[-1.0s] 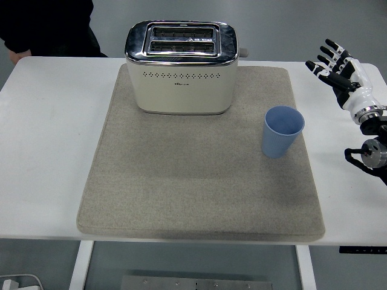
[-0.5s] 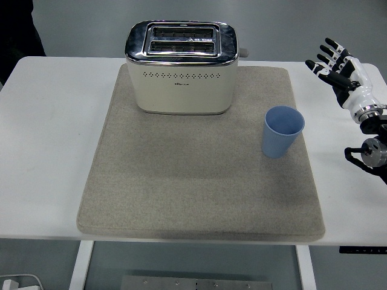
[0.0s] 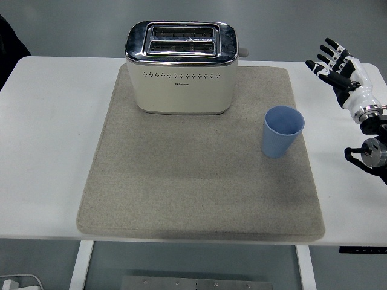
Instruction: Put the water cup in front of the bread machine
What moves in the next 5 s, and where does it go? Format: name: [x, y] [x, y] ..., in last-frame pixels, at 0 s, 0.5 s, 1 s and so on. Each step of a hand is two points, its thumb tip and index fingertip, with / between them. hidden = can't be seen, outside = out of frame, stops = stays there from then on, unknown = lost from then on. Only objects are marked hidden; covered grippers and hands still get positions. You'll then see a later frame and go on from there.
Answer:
black and white robot hand: [306, 62]/[326, 39] [307, 62]/[326, 39] [311, 71]/[328, 45] [316, 92]/[329, 57] [316, 127]/[324, 87] [310, 144]/[316, 105] [297, 147]/[303, 108] [288, 146]/[294, 107] [278, 144]/[285, 106] [273, 140]/[279, 102] [268, 141]/[274, 102]

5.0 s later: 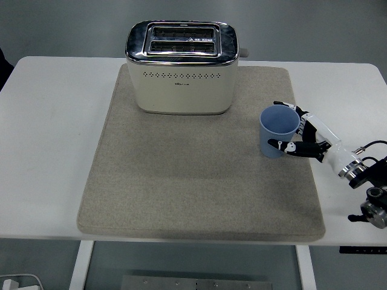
blue plastic cup: [278, 130] [278, 129] [275, 127] [243, 117] [202, 116] [180, 121] stops
black and white robot hand: [268, 141]/[274, 102] [268, 138]/[273, 102] [266, 137]/[269, 100] [234, 126]/[238, 89] [192, 125]/[196, 88] [171, 129]/[174, 93] [169, 132]/[173, 95] [172, 132]/[175, 95] [172, 133]/[179, 90] [172, 132]/[178, 89] [181, 131]/[187, 89]

